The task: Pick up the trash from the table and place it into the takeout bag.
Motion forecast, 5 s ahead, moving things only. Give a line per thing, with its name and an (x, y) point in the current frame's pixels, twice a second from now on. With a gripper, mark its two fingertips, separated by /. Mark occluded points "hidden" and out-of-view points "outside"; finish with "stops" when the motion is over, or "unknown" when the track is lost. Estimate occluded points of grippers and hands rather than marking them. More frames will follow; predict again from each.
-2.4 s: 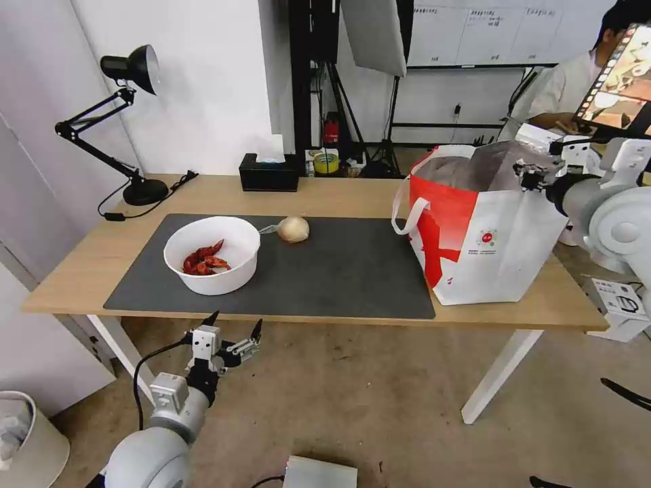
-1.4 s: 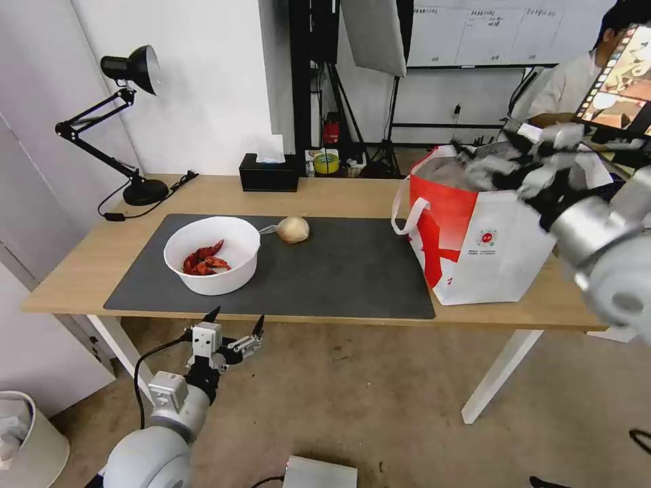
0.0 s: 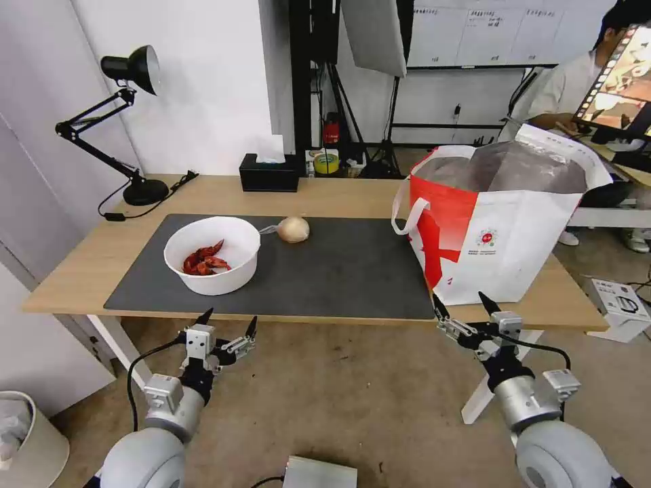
bun in clear plastic wrap: (292, 230) (292, 230) (292, 230) (292, 230) (292, 230) (292, 230) (292, 230) (292, 230) (292, 230) (291, 229) (299, 212)
robot's left gripper: (210, 311)/(256, 318) (210, 313)/(256, 320) (210, 313)/(256, 320) (205, 312)/(251, 319) (199, 314)/(245, 319) stops
robot's right gripper: (480, 297)/(434, 299) (478, 302)/(433, 304) (474, 303)/(429, 304) (407, 254)/(368, 262) (346, 213)/(312, 219) (314, 200)/(281, 203) (309, 209)/(276, 213) (314, 217)/(282, 223) (312, 219)/(282, 226) (306, 221)/(287, 226) (295, 225)/(292, 226)

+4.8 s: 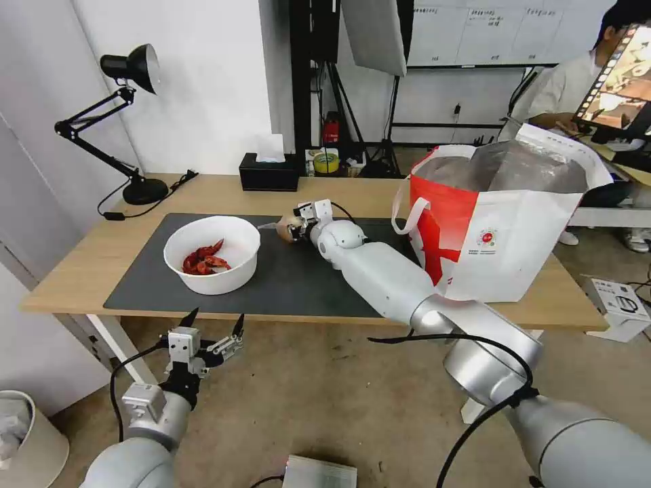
bun in clear plastic wrap: (290, 229) (314, 186) (357, 141) (481, 129) (514, 166) hidden hidden hidden hidden hidden hidden
robot's left gripper: (196, 311)/(244, 316) (200, 311)/(247, 316) (188, 323)/(237, 325) (193, 323)/(243, 327) (216, 311)/(264, 320) (217, 309)/(265, 319) (216, 313)/(265, 321) (212, 309)/(262, 318) (188, 311)/(240, 316) (184, 312)/(236, 317) (183, 310)/(235, 315)
robot's right gripper: (300, 225)/(289, 227) (307, 202)/(305, 203) (355, 138)/(353, 138) (470, 116)/(468, 116) (520, 162)/(517, 163) (525, 164)/(504, 164) (545, 161)/(494, 163) (470, 149)/(424, 157) (432, 224)/(389, 238) (452, 280)/(410, 288) (456, 292)/(413, 299)

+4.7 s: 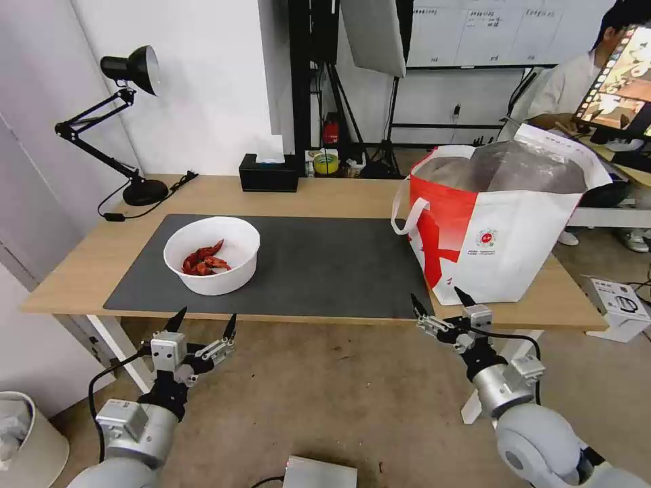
white bowl with crayfish shells: (212, 255) (212, 255) (212, 255) (212, 255) (212, 255) (212, 255) (211, 255) (213, 255) (227, 251) (282, 216) (362, 150)
robot's left gripper: (184, 311)/(235, 316) (178, 306)/(229, 309) (154, 246)/(202, 249) (148, 251)/(190, 249) (148, 249)/(189, 245) (145, 259)/(186, 253) (152, 265)/(186, 257) (168, 264)/(178, 262) (188, 249)/(188, 249) (244, 205)/(244, 205) (317, 135)/(317, 135)

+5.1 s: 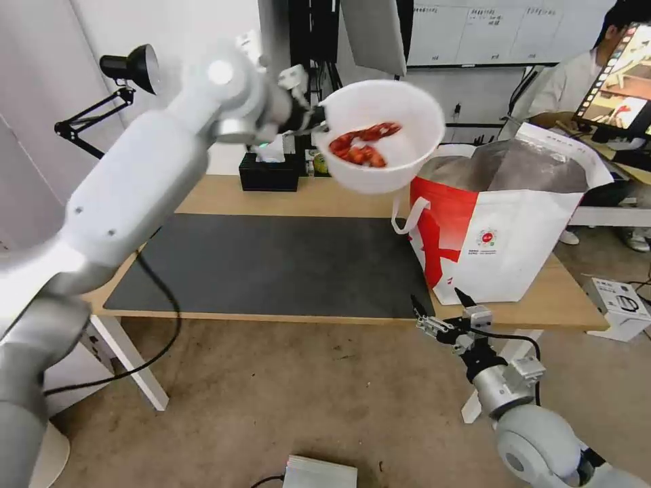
white bowl with crayfish shells: (378, 136) (430, 121) (482, 116) (470, 138) (465, 146) hidden hidden hidden hidden hidden hidden
robot's left gripper: (330, 127)/(331, 127) (376, 112)/(376, 112) (422, 107)/(422, 107) (414, 126)/(415, 126) (413, 130)/(413, 130) (421, 138)/(422, 138) (435, 161)/(440, 163) (416, 156)/(450, 162) (334, 131)/(382, 131) (210, 197)/(254, 200) (170, 244)/(217, 246)

